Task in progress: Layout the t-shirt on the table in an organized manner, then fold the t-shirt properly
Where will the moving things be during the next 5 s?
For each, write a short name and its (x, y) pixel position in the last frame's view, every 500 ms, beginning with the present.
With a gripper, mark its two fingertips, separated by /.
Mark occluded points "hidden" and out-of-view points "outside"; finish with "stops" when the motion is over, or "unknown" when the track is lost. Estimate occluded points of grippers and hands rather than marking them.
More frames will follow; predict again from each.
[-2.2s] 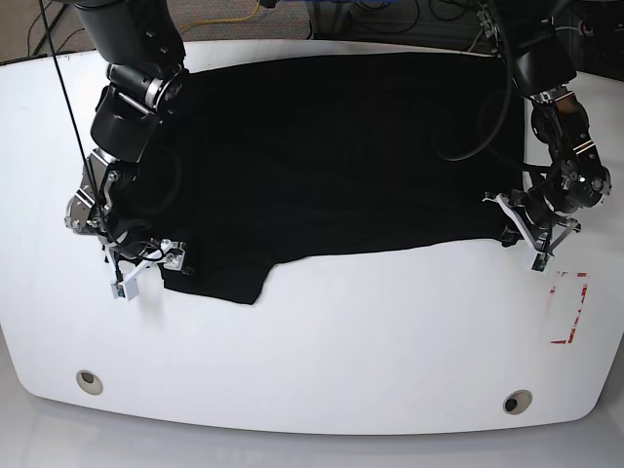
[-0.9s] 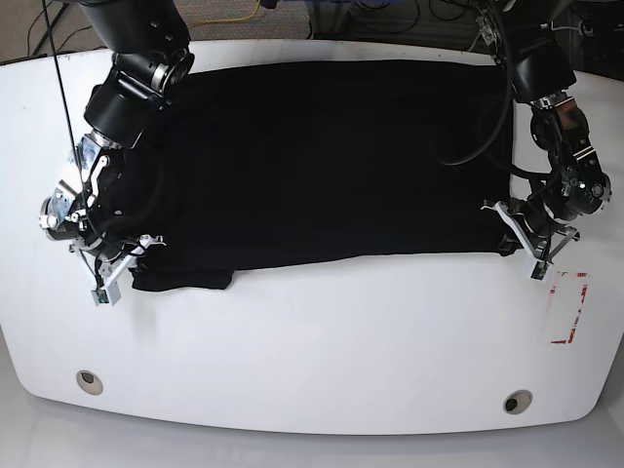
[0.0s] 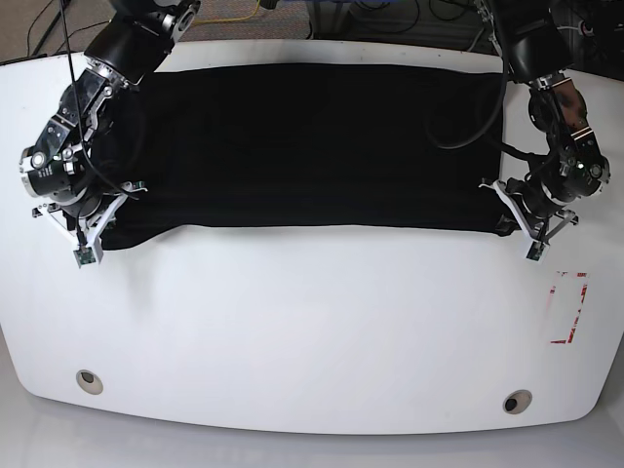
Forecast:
black t-shirt: (299, 150) (299, 132) (294, 125) (289, 119) (290, 118) (293, 118) (298, 118) (300, 118) (292, 134) (289, 140) (289, 140)
robot's left gripper: (503, 233)/(501, 232) (501, 199)/(499, 198) (505, 181)/(503, 180) (520, 181)/(495, 169) (530, 198)/(503, 185) (536, 203)/(509, 190) (501, 159)/(496, 157) (494, 163)/(489, 161) (490, 193)/(485, 191) (480, 215)/(476, 213) (490, 237)/(484, 234)
robot's right gripper: (107, 223)/(103, 224) (109, 189)/(105, 190) (117, 153)/(110, 154) (136, 142)/(82, 155) (131, 171)/(77, 177) (147, 161)/(98, 169) (147, 149)/(134, 151) (156, 137)/(144, 138) (142, 164)/(131, 165) stops

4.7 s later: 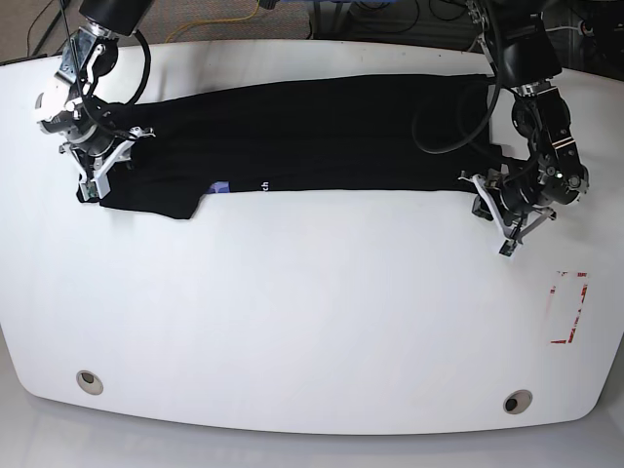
robot's left gripper: (480, 220)/(476, 218) (495, 227)/(490, 225) (488, 190)/(482, 187) stops
robot's right gripper: (137, 168)/(125, 169) (141, 168)/(129, 169) (141, 181)/(107, 187) (152, 214)/(102, 222) (184, 226)/(137, 235) (197, 213)/(152, 219) (192, 213)/(172, 216) (175, 223)/(172, 224) (163, 212)/(160, 213) (170, 170)/(167, 171) (183, 144)/(147, 152)

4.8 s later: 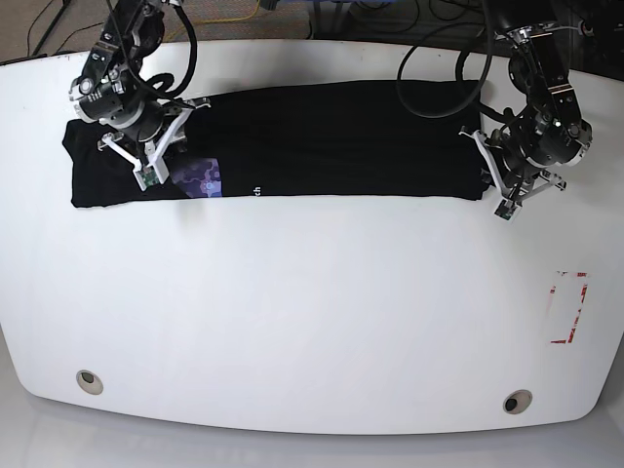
robot's left gripper: (487, 187)/(482, 184) (487, 186)/(481, 184) (486, 180)/(481, 177) (485, 175)/(479, 172) (480, 164)/(475, 162) (479, 160)/(474, 157) (479, 166)/(473, 163) (479, 166)/(474, 164) (492, 166)/(487, 164) (509, 168)/(484, 161) (496, 154)/(471, 150)
robot's right gripper: (186, 151)/(172, 155) (151, 149)/(113, 153) (102, 149)/(71, 150) (144, 146)/(113, 149) (156, 138)/(136, 140) (156, 160)/(137, 162) (140, 182)/(119, 185) (142, 181)/(121, 184) (154, 178)/(137, 179) (155, 174)/(138, 174) (158, 172)/(140, 171)

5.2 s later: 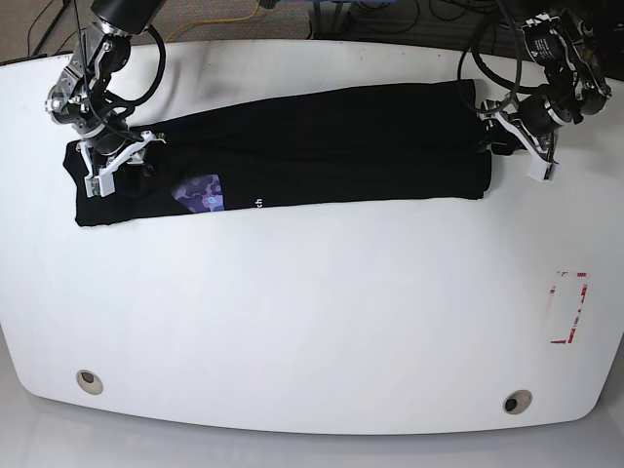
robot's left gripper: (494, 156)/(470, 153) (462, 153)/(438, 147) (451, 145)/(449, 145) (460, 167)/(458, 166) (461, 168)/(460, 168) (460, 148)/(458, 147) (466, 146)/(452, 143) (468, 148)/(452, 146) (449, 145)/(445, 144) (457, 143)/(455, 143) (442, 158)/(441, 157)

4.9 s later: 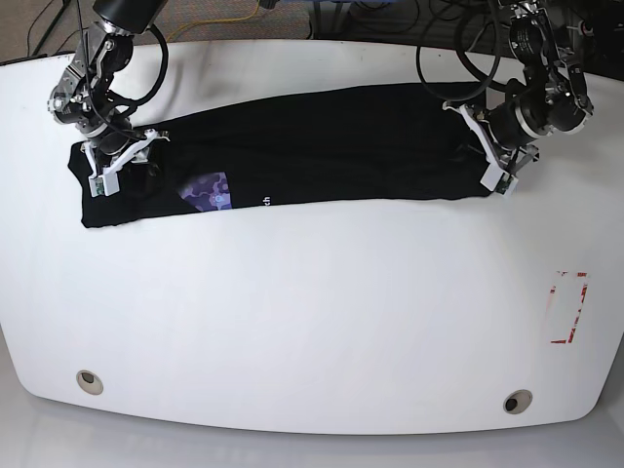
black t-shirt: (288, 152) (265, 152) (251, 153) (238, 154) (233, 155) (232, 157) (232, 159) (233, 160) stops
robot's left gripper: (448, 162)/(447, 161) (407, 159)/(406, 158) (372, 169)/(371, 168) (344, 181)/(343, 180) (325, 181)/(324, 180) (325, 188)/(324, 187) (324, 191)/(322, 189) (317, 195)/(316, 193) (314, 207)/(299, 192) (319, 215)/(303, 200) (315, 191)/(302, 172)

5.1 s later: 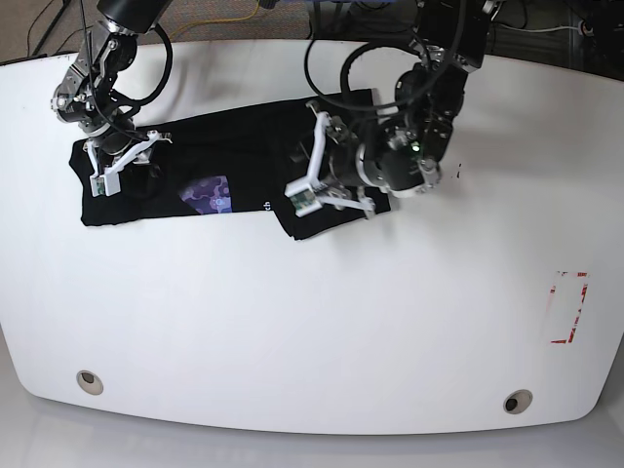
robot's left gripper: (303, 181)/(291, 161) (275, 157)/(270, 134) (277, 146)/(274, 124) (281, 142)/(279, 134) (275, 137)/(272, 112) (271, 136)/(266, 109) (276, 136)/(271, 109) (276, 141)/(271, 114) (281, 134)/(280, 129) (277, 137)/(277, 135) (274, 133)/(274, 131)

